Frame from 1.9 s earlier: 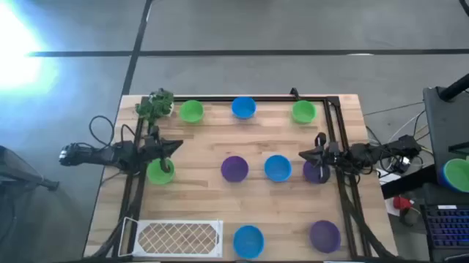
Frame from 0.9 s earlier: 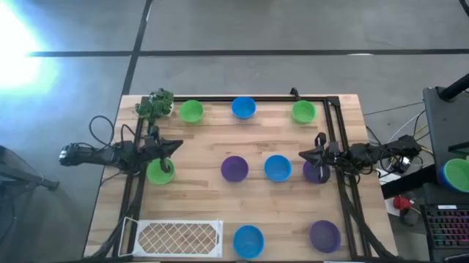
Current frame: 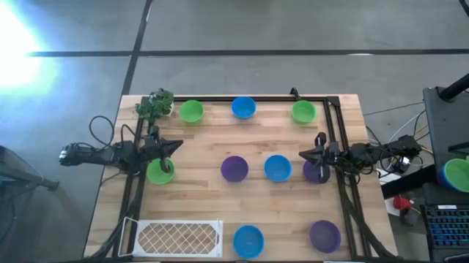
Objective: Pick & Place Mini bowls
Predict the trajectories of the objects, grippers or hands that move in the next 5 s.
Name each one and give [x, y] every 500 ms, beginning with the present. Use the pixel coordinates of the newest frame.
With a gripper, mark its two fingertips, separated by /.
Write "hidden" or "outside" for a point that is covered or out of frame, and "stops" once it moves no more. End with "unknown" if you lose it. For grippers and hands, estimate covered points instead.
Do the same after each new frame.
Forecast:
robot's left gripper: [184, 144]/[184, 144] [184, 144]/[184, 144] [184, 144]/[184, 144] [184, 144]/[184, 144] [184, 144]/[184, 144] [184, 144]/[184, 144] [183, 142]/[183, 142] [181, 139]/[181, 139] [179, 141]/[179, 141] [162, 143]/[162, 143] [162, 146]/[164, 148]
robot's right gripper: [299, 154]/[299, 154] [312, 146]/[312, 146] [316, 144]/[316, 144] [312, 147]/[312, 147] stops

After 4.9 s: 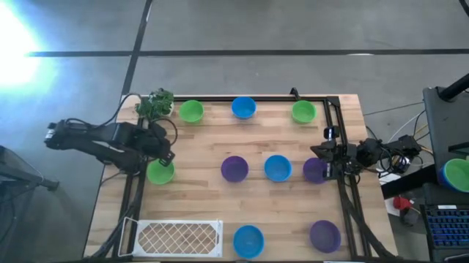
green mini bowl: [160, 171] [160, 171] [160, 171] [160, 171] [160, 171] [160, 169] [166, 170] [171, 180] [167, 196] [162, 213] [154, 227]
robot's left gripper: [162, 147]/[163, 147] [166, 151]/[169, 154] [170, 164]/[173, 167] [171, 168]/[174, 170] [173, 170]/[176, 173] [173, 174]/[173, 175] [178, 179]/[178, 179] [177, 192]/[177, 192] [180, 212]/[180, 212] [169, 229]/[169, 229] [163, 244]/[163, 244]

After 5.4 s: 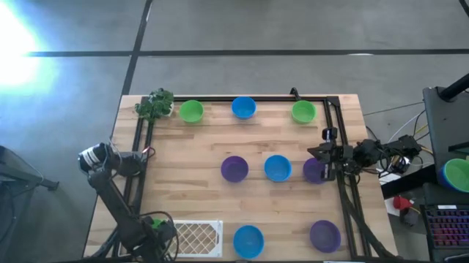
robot's left gripper: [159, 247]/[159, 247] [158, 247]/[158, 247] [159, 248]/[159, 248] [156, 248]/[158, 250] [151, 245]/[153, 247] [146, 241]/[148, 243] [140, 244]/[142, 247] [144, 243]/[147, 246] [153, 231]/[156, 233] [166, 213]/[168, 216] [167, 219]/[169, 221]

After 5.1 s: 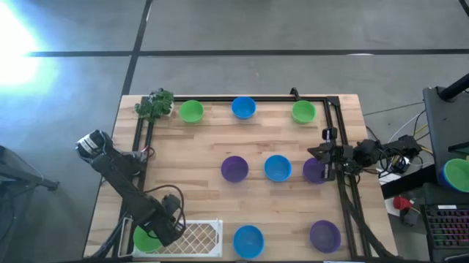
purple mini bowl: [234, 169] [234, 169] [234, 169] [234, 169] [234, 169] [234, 169] [234, 169] [233, 169] [231, 169] [228, 168] [224, 168]
robot's left gripper: [167, 220]/[169, 223] [162, 225]/[164, 227] [181, 210]/[183, 212] [190, 191]/[192, 194] [193, 171]/[195, 174] stops
robot's right gripper: [307, 150]/[307, 150] [307, 150]/[307, 150] [308, 150]/[308, 150] [307, 139]/[307, 139] [284, 150]/[284, 150] [264, 156]/[264, 156] [255, 170]/[255, 170] [253, 173]/[253, 173] [249, 172]/[249, 172] [240, 173]/[240, 173] [232, 173]/[232, 173]

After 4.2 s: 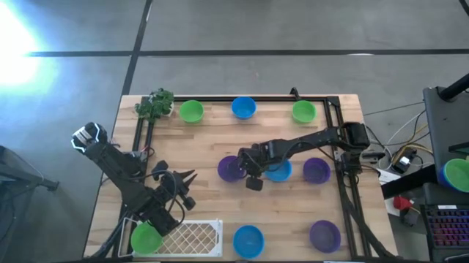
purple mini bowl: [231, 169] [226, 168] [222, 168] [218, 167] stops
robot's left gripper: [195, 171]/[197, 174] [195, 171]/[197, 174] [195, 171]/[197, 174] [195, 168]/[197, 170] [194, 156]/[197, 157] [199, 157]/[201, 158] [201, 160]/[204, 161] [204, 163]/[207, 165] [204, 165]/[207, 166] stops
robot's right gripper: [248, 173]/[248, 173] [235, 173]/[235, 173] [233, 170]/[233, 170] [242, 163]/[242, 163] [249, 164]/[249, 164] stops

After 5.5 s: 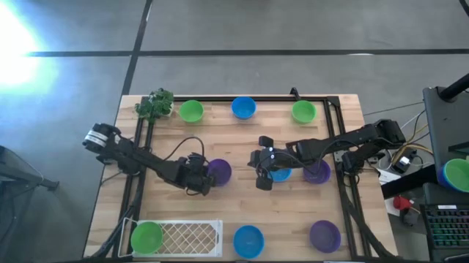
purple mini bowl: [218, 172] [215, 178] [207, 183] [199, 196] [188, 213] [181, 226] [178, 232] [178, 234] stops
robot's left gripper: [208, 167]/[208, 167] [206, 170]/[206, 170] [199, 172]/[199, 172] [195, 182]/[195, 182] [188, 198]/[188, 198] [180, 211]/[180, 211] [182, 217]/[182, 217] [182, 218]/[182, 219] [181, 220]/[181, 220] [180, 220]/[179, 223] [184, 207]/[184, 210]
robot's right gripper: [248, 165]/[248, 165] [248, 165]/[248, 165] [248, 164]/[248, 164] [248, 164]/[248, 164] [248, 164]/[248, 164] [247, 164]/[247, 164] [247, 164]/[247, 163] [247, 164]/[247, 163] [247, 164]/[247, 163] [247, 164]/[247, 163] [244, 154]/[244, 154]

